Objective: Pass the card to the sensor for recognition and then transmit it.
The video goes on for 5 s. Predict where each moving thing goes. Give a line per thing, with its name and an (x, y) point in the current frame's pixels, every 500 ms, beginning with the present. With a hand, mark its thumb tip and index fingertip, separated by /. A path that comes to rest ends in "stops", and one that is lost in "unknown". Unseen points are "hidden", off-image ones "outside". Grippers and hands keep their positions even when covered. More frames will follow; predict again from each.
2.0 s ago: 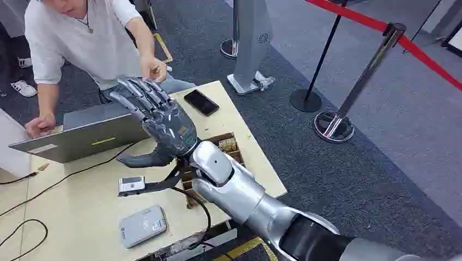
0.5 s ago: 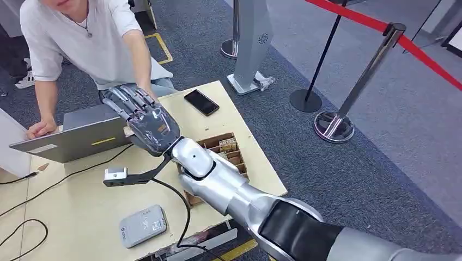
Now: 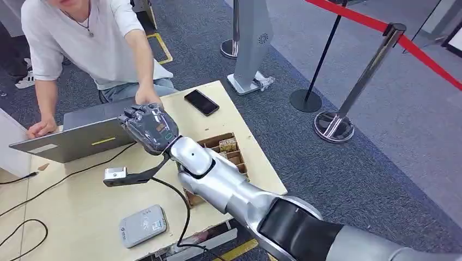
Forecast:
tan printed card: hidden hidden (104, 141) (98, 195) (115, 217) (130, 219) (136, 217) (140, 214) (144, 210) (146, 212) (147, 214)
robot hand: (132, 137)/(120, 120) (130, 136)/(118, 121) (92, 138)/(88, 125) (86, 192)/(81, 191) (104, 218)/(100, 218) (120, 221)/(117, 221) (127, 220)/(124, 218) (132, 217)/(128, 213) (138, 215)/(133, 208) (140, 216)/(136, 209) (141, 218)/(136, 211)
human hand on the left: (37, 133)/(31, 138) (35, 133)/(29, 138) (31, 130)/(19, 128) (117, 55)/(119, 63) (152, 41)/(156, 47) (157, 46)/(159, 53) (157, 48)/(158, 55) (155, 48)/(156, 55) (153, 48)/(154, 55) stops
human hand on the right: (140, 110)/(154, 115) (146, 105)/(163, 115) (124, 53)/(126, 60) (122, 86)/(126, 89) (121, 87)/(125, 90) (118, 90)/(123, 92) (118, 91)/(123, 94) (119, 92)/(123, 96) (119, 93)/(124, 97) (116, 95)/(120, 99) (121, 95)/(126, 98)

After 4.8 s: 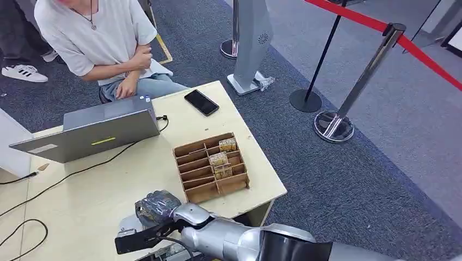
tan printed card: (147, 214) (147, 214) (136, 220) (117, 207) (123, 146) (148, 63) (153, 58) (144, 51) (135, 46) (132, 57) (128, 77)
robot hand: (141, 218)/(136, 211) (141, 218)/(136, 211) (128, 223)/(124, 219) (108, 210)/(103, 209) (116, 146)/(111, 141) (143, 58)/(139, 50) (149, 57)/(147, 46) (142, 71)/(142, 30) (118, 82)/(127, 20) (116, 96)/(124, 48) (132, 118)/(128, 92)
human hand on the left: (149, 48)/(152, 55) (151, 46)/(153, 53) (152, 46)/(154, 52) (139, 41)/(141, 47) (90, 77)/(89, 84) (39, 130)/(33, 136) (39, 130)/(33, 136) (39, 130)/(32, 136) (39, 130)/(33, 136) (40, 120)/(37, 126) (40, 104)/(43, 110)
human hand on the right: (118, 95)/(122, 99) (126, 94)/(131, 96) (126, 92)/(130, 95) (123, 79)/(126, 84) (126, 64)/(128, 78) (136, 56)/(133, 89) (140, 55)/(145, 72) (139, 50)/(147, 60) (135, 45)/(141, 54) (130, 56)/(135, 64) (125, 76)/(129, 83)

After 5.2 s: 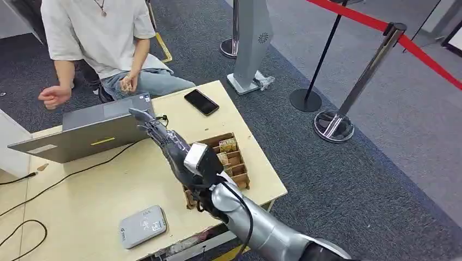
tan printed card: (127, 85) (123, 87) (139, 85) (134, 87) (129, 88) (124, 89) (135, 87) (138, 86) (128, 88) (128, 89) (133, 87)
robot hand: (139, 127)/(130, 110) (147, 142)/(140, 126) (145, 142)/(137, 127) (150, 163)/(145, 134) (156, 184)/(152, 141) (161, 205)/(160, 149) (162, 204)/(160, 150) (171, 194)/(164, 147) (179, 186)/(164, 146) (176, 182)/(158, 142) (175, 177)/(157, 137)
human hand on the left: (40, 97)/(45, 103) (126, 66)/(129, 71) (143, 61)/(142, 68) (141, 64)/(140, 70) (139, 66)/(137, 72) (136, 68)/(135, 74) (141, 64)/(141, 70) stops
human hand on the right: (123, 84)/(127, 90) (121, 87)/(121, 94) (139, 81)/(140, 90) (133, 84)/(135, 92) (128, 86)/(130, 94) (122, 89)/(125, 96) (134, 85)/(136, 93) (137, 83)/(139, 92) (127, 87)/(130, 95) (126, 88)/(129, 95) (132, 86)/(135, 93)

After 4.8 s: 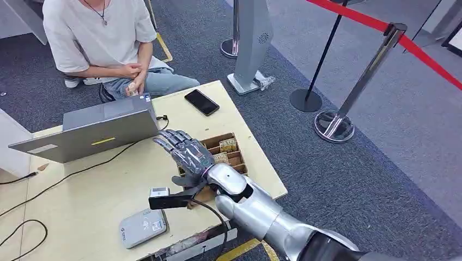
tan printed card: (132, 88) (134, 86) (134, 85) (189, 91) hidden hidden hidden (212, 96) (182, 82) (150, 66) (151, 59)
robot hand: (173, 179)/(154, 139) (179, 175)/(162, 135) (187, 173)/(170, 133) (202, 171)/(185, 133) (210, 173)/(194, 135) (216, 175)/(200, 138) (209, 167)/(190, 133) (199, 163)/(185, 141) (197, 162)/(187, 147) (197, 163)/(190, 151) (196, 160)/(190, 152)
human hand on the left: (140, 66)/(139, 71) (141, 64)/(141, 69) (137, 67)/(136, 74) (138, 71)/(137, 78) (140, 75)/(138, 81) (141, 79)/(139, 84) (142, 78)/(139, 84) (139, 78)/(138, 84) (139, 76)/(137, 81) (139, 72)/(137, 78) (139, 70)/(137, 76)
human hand on the right: (131, 87)/(134, 94) (134, 85)/(136, 93) (133, 81)/(135, 90) (185, 87)/(193, 99) (205, 106)/(215, 117) (213, 128)/(223, 136) (212, 125)/(224, 135) (209, 104)/(228, 115) (179, 84)/(191, 92) (147, 65)/(150, 71) (147, 55)/(151, 61)

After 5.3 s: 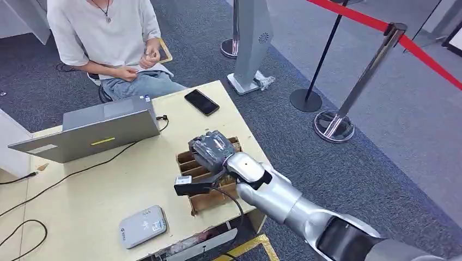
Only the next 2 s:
tan printed card: (152, 56) (158, 64) hidden hidden hidden
robot hand: (196, 157)/(191, 149) (184, 142)/(179, 135) (169, 131)/(162, 124) (153, 121)/(145, 114) (138, 112)/(127, 103)
human hand on the left: (138, 71)/(135, 76) (133, 73)/(132, 79) (133, 76)/(131, 82) (133, 79)/(131, 85) (133, 83)/(130, 88)
human hand on the right: (148, 53)/(153, 56) (155, 62)/(150, 68) (144, 70)/(139, 78) (131, 77)/(125, 88) (117, 85)/(112, 98)

